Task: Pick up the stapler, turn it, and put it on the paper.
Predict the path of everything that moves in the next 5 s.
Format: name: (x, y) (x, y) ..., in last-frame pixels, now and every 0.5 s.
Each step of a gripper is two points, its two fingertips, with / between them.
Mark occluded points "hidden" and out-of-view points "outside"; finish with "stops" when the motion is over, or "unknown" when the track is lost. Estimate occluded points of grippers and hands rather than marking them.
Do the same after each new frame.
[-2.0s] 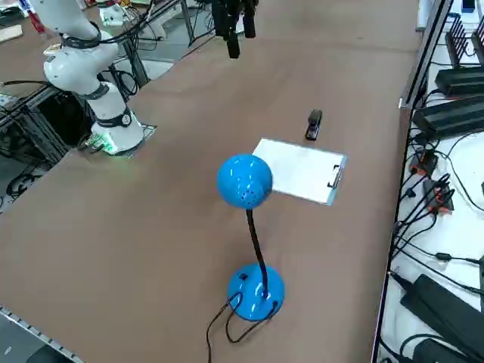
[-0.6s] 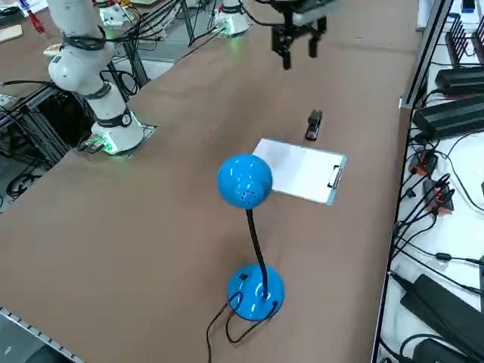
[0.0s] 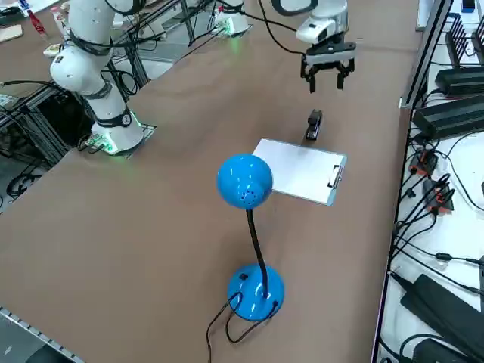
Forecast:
black stapler: (314, 125) (314, 125) (314, 125) (314, 125) (314, 125) (314, 125) (314, 125) (310, 116) (306, 107) (288, 113) (280, 128)
black two-finger gripper: (313, 92)/(340, 88) (311, 99)/(337, 99) (307, 106)/(332, 108) (303, 113)/(326, 116) (304, 116)/(325, 119) (305, 119)/(323, 122) (309, 123)/(321, 125) (307, 113)/(318, 113) (305, 104)/(315, 101) (292, 110)/(298, 105) (282, 126)/(286, 119)

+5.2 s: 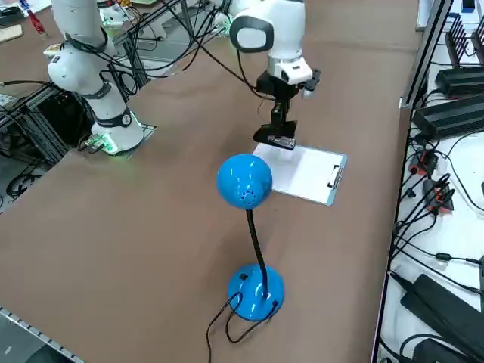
black stapler: (276, 136) (281, 140) (287, 145) (289, 149) (290, 153) (291, 158) stops
black two-finger gripper: (277, 134)/(281, 126) (281, 138)/(285, 131) (285, 143)/(289, 135) (286, 147)/(290, 140) (287, 153)/(291, 145) (288, 158)/(292, 150) (289, 159)/(293, 152) (290, 160)/(293, 152) (290, 162)/(293, 154) (290, 161)/(296, 151) (291, 161)/(298, 148)

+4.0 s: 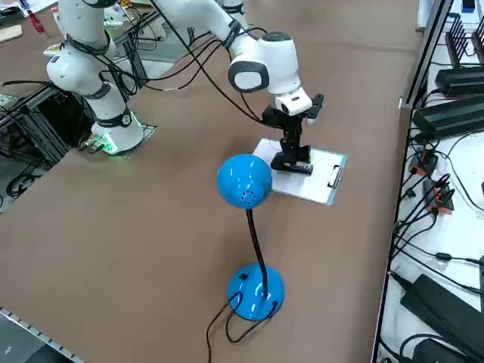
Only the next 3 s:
black two-finger gripper: (290, 162)/(293, 154) (290, 161)/(296, 151) (291, 161)/(298, 148) (291, 160)/(301, 144) (280, 134)/(292, 118) (269, 109)/(283, 91) (261, 89)/(277, 71)

